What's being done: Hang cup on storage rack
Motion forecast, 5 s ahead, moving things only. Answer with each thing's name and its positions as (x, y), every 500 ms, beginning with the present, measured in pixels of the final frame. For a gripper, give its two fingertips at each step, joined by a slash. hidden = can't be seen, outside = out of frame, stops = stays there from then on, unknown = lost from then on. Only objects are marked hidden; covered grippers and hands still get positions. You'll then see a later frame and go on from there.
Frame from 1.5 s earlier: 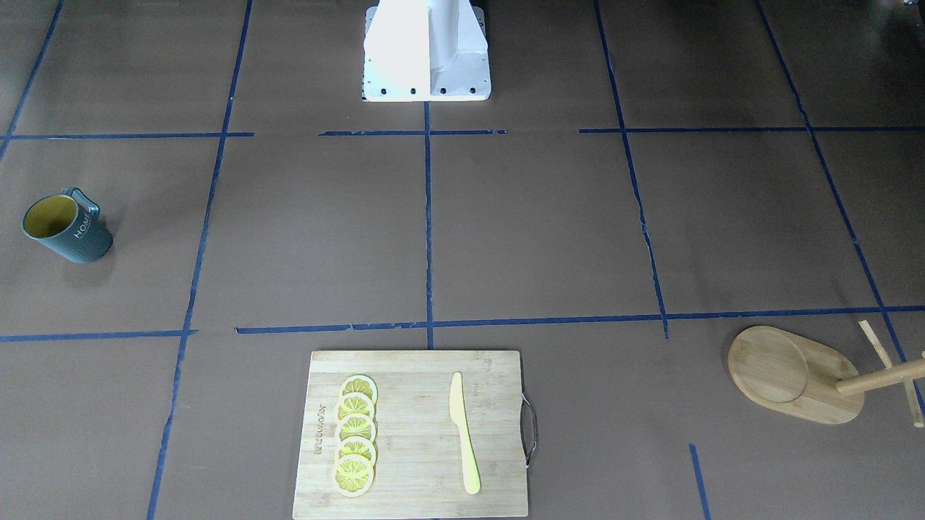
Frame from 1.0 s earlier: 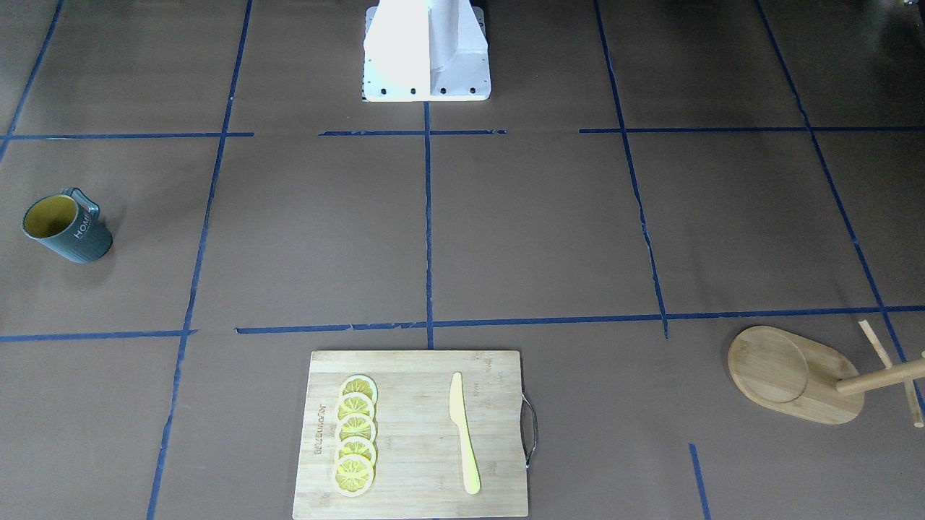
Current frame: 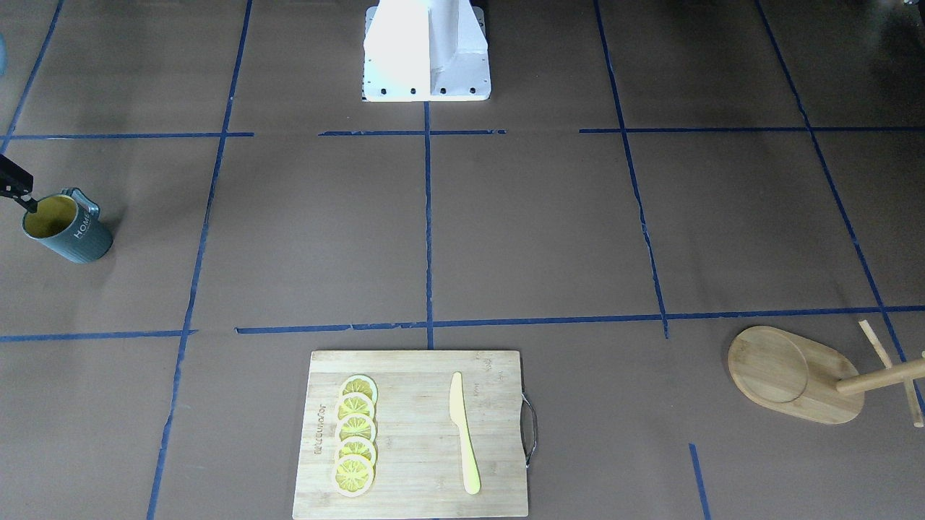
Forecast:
blue mug with yellow interior: (68, 227) (68, 227) (68, 227) (71, 225) (95, 229) (129, 237) (251, 225) (360, 218) (441, 221) stops
robot's right gripper: (31, 206)/outside (42, 224)/outside (62, 224)/(15, 238) (56, 232)/(43, 236) (61, 235)/(59, 236) (112, 239)/(110, 239) (223, 222)/(221, 221) (349, 210)/(347, 209) (420, 211)/(418, 210) (426, 214)/(421, 211) (437, 219)/(405, 199)

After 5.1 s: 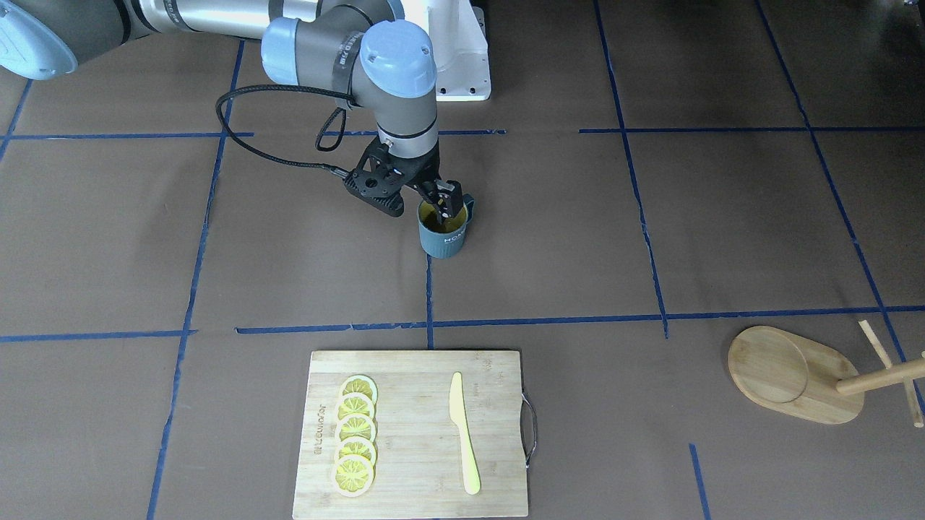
robot's left gripper: outside outside outside outside outside (866, 204)/(809, 173) (725, 224)/(675, 190) (608, 240)/(567, 204) (533, 224)/(496, 191) (492, 214)/(458, 183) (480, 218)/(447, 187)
robot's right gripper: (438, 216)/(395, 193) (349, 199)/(294, 184) (160, 227)/(93, 225) outside outside outside outside stops

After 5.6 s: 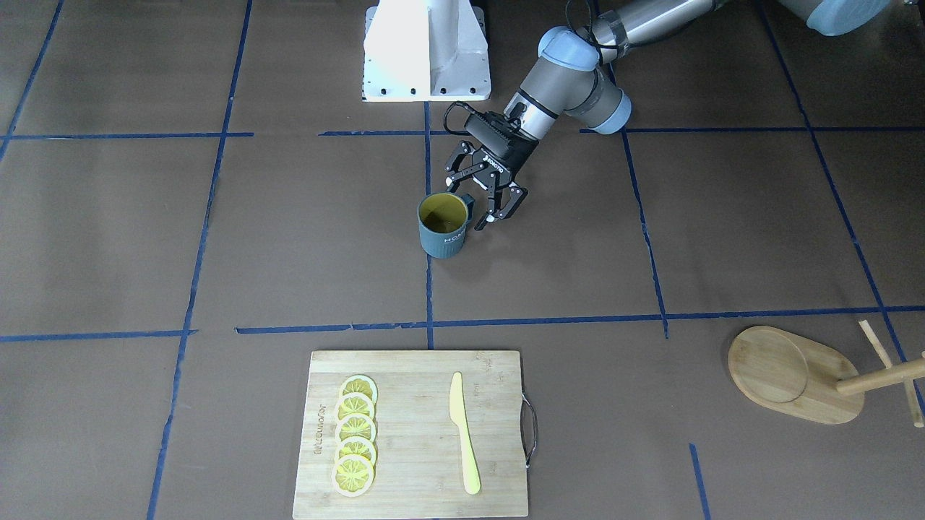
blue mug with yellow interior: (445, 225) (442, 227) (439, 229) (468, 244) (508, 262) (565, 281) (668, 304) (739, 318) (806, 330) (873, 343) (891, 344)
robot's left gripper: (476, 226)/(445, 198) (471, 232)/(447, 211) (458, 225)/(448, 215) (451, 215)/(442, 208) (466, 218)/(459, 213) (548, 245)/(547, 243) (641, 263)/(649, 264) (764, 298)/(779, 301) (840, 302)/(858, 306) (869, 306)/(888, 310) (889, 309)/(908, 312)

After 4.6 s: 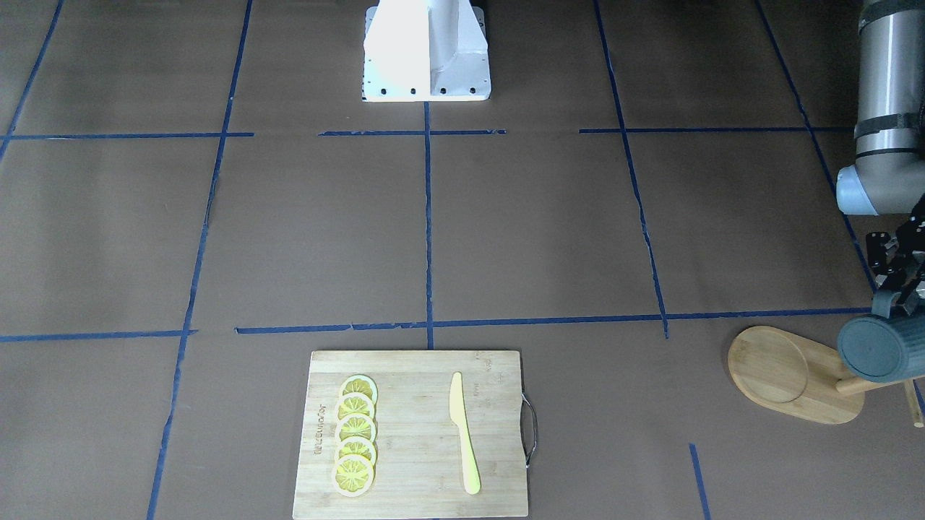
robot's left gripper: (874, 307)/(892, 311) (890, 308)/(909, 312) (891, 307)/(910, 311) (871, 300)/(924, 311) (853, 284)/outside (842, 240)/(914, 247) (846, 198)/(883, 185) outside outside outside outside

